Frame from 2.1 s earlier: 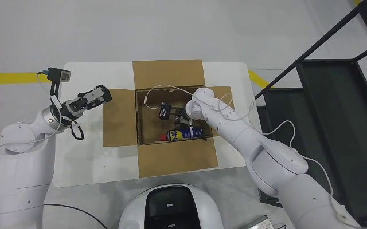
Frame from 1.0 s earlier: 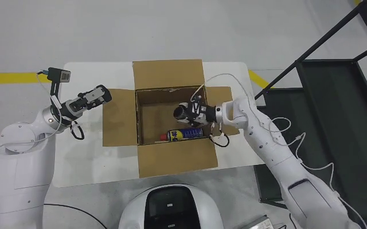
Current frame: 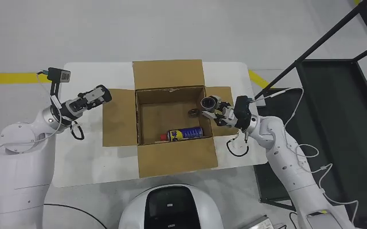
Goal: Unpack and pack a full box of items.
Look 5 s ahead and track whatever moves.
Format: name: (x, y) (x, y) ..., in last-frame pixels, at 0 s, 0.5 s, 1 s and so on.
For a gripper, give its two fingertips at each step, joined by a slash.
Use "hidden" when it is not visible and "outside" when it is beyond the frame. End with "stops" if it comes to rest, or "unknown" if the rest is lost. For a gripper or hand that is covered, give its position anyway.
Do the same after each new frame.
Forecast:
dark metal cylinder: (208, 105) (233, 105) (244, 108) (244, 111) (246, 115) (247, 119) (245, 125) (245, 129) stops
robot's right gripper: (202, 112)/(205, 103) (234, 106)/(239, 99) (237, 108)/(242, 102) (248, 110)/(254, 106) (243, 109)/(250, 108) (243, 115)/(249, 114) (235, 122)/(252, 119) (239, 122)/(261, 117) (239, 115)/(261, 103) (237, 116)/(259, 99) (235, 112)/(258, 91)

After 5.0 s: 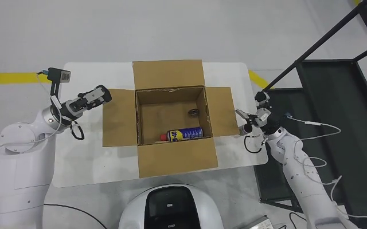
robot's right gripper: (235, 112)/(258, 91) (211, 122)/(227, 90) (211, 122)/(227, 90) (192, 124)/(195, 89) (192, 124)/(194, 93) (194, 123)/(193, 91) (195, 127)/(192, 98) (194, 126)/(192, 104) (192, 126)/(191, 105) (193, 118)/(193, 114) (185, 112)/(185, 111)

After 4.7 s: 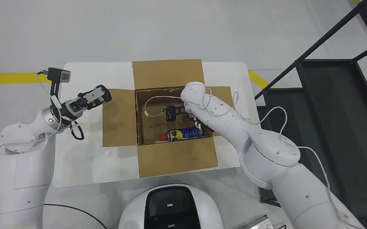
round metal flange: hidden (189, 114) (186, 120) (186, 120) (186, 120) (186, 119) (185, 118) (182, 114) (179, 111) (178, 115) (193, 120)
robot's left gripper: (112, 90)/(101, 91) (112, 90)/(101, 91) (112, 90)/(101, 91) (112, 90)/(101, 91) (112, 90)/(101, 91) (112, 90)/(101, 91) (112, 90)/(101, 91) (112, 90)/(101, 91) (112, 90)/(101, 91) (112, 90)/(101, 91) (97, 81)/(87, 81)
robot's right gripper: (191, 116)/(191, 115) (183, 111)/(183, 110) (182, 121)/(182, 112) (184, 135)/(187, 108) (183, 131)/(187, 105) (182, 130)/(187, 107) (182, 131)/(186, 111) (182, 125)/(184, 117) (179, 118)/(179, 110) (175, 120)/(175, 110) (191, 124)/(193, 113)

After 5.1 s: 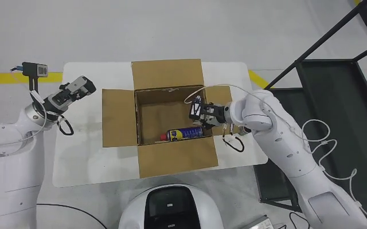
dark metal cylinder: (245, 129) (245, 129) (245, 129) (245, 129) (245, 129) (244, 125) (244, 120) (244, 118) stops
round metal flange: (197, 121) (197, 121) (228, 113) (240, 130) (252, 147) (244, 140) (242, 132) (244, 132) (246, 133) stops
robot's right gripper: (193, 124)/(195, 113) (193, 124)/(195, 113) (223, 117)/(227, 109) (245, 132)/(251, 126) (248, 150)/(253, 144) (238, 144)/(243, 139) (238, 132)/(243, 127) (241, 135)/(247, 131) (236, 137)/(251, 127) (248, 135)/(264, 119) (234, 127)/(244, 99)

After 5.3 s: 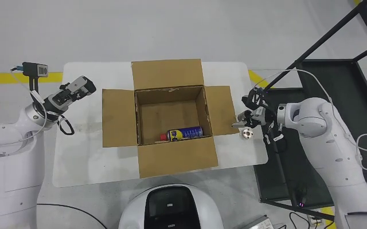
WD-40 spray can: (182, 135) (182, 135) (182, 135) (182, 135) (182, 135) (182, 134) (182, 134) (182, 129) (179, 122) (175, 117) (171, 115)
robot's left gripper: (94, 80)/(84, 80) (94, 80)/(84, 80) (94, 80)/(84, 80) (94, 80)/(84, 80) (94, 80)/(84, 80) (94, 80)/(84, 80) (94, 80)/(84, 80) (94, 80)/(84, 80) (94, 80)/(84, 80) (94, 80)/(84, 80) (75, 70)/(63, 68)
robot's right gripper: (232, 128)/(242, 100) (217, 123)/(224, 92) (193, 124)/(195, 92) (190, 126)/(192, 94) (180, 132)/(177, 102) (179, 138)/(174, 111) (179, 143)/(176, 117) (178, 139)/(177, 117) (174, 130)/(174, 118) (167, 127)/(165, 114) (166, 124)/(164, 110)

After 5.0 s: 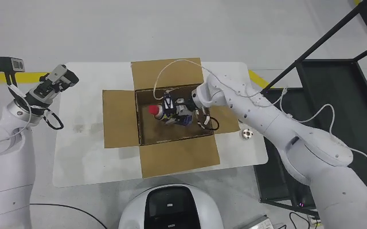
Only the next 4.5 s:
WD-40 spray can: (171, 115) (196, 108) (202, 107) (217, 109) (237, 112) (256, 115) (262, 128) (265, 144) (261, 142) (260, 143)
robot's right gripper: (166, 124)/(164, 110) (190, 120)/(193, 102) (196, 120)/(200, 101) (222, 109)/(230, 93) (252, 119)/(262, 107) (252, 118)/(263, 107) (261, 138)/(271, 129) (259, 142)/(270, 138) (255, 139)/(267, 136) (251, 144)/(275, 139)

